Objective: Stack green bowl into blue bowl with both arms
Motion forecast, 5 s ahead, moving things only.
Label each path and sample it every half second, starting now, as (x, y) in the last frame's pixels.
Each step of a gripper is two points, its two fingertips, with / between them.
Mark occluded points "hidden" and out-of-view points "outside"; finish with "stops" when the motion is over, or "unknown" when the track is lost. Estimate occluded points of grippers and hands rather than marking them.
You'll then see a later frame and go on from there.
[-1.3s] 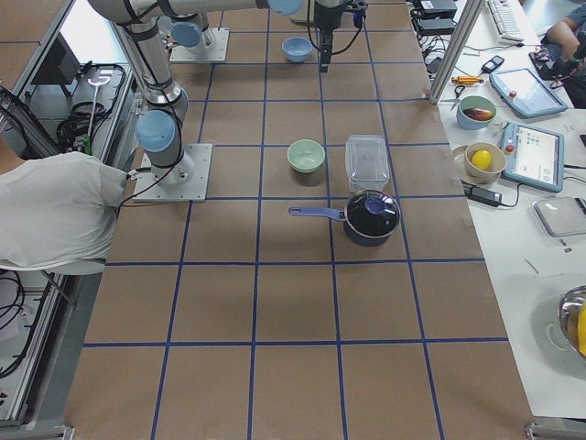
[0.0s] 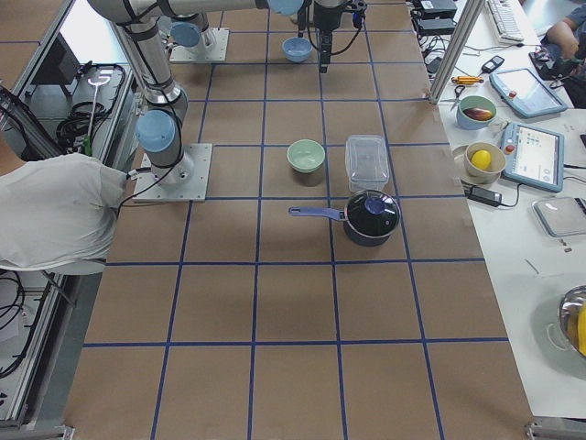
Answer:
blue bowl: (297, 49) (298, 50) (300, 50) (305, 59) (314, 77) hidden hidden hidden (316, 91) stops
green bowl: (306, 156) (306, 156) (306, 156) (306, 156) (306, 156) (306, 156) (305, 157) (304, 159) (308, 152) (318, 130) (320, 110)
left gripper: (300, 41)/(300, 38) (300, 49)/(300, 45) (300, 57)/(300, 53) (304, 69)/(304, 65) (314, 86)/(314, 82) (313, 91)/(313, 87) outside outside outside outside outside
right gripper: (323, 73)/(323, 69) (324, 73)/(325, 68) (325, 72)/(326, 67) (324, 77)/(325, 72) (320, 88)/(320, 84) (317, 129)/(318, 124) (312, 155)/(314, 149) (307, 170)/(308, 163) (308, 170)/(309, 163) (319, 149)/(320, 144) (319, 126)/(320, 122)

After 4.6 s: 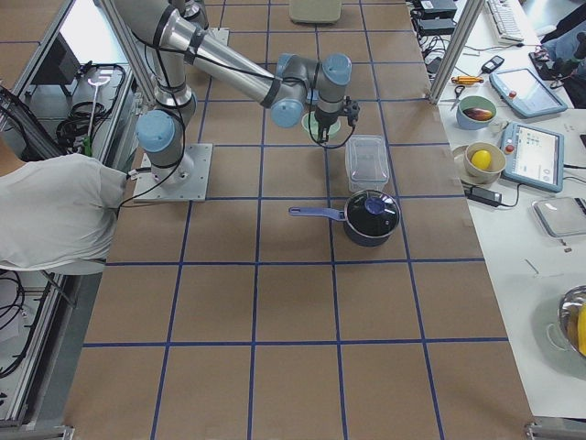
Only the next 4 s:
green bowl: (320, 125) (320, 104) (319, 84) (317, 86) stops
right gripper: (321, 143)/(322, 138) (319, 120)/(319, 116) (316, 96)/(317, 93) (314, 96)/(315, 92) (319, 95)/(320, 91) (326, 89)/(327, 85) (324, 87)/(325, 82) (322, 85)/(323, 80) (321, 83)/(321, 79)

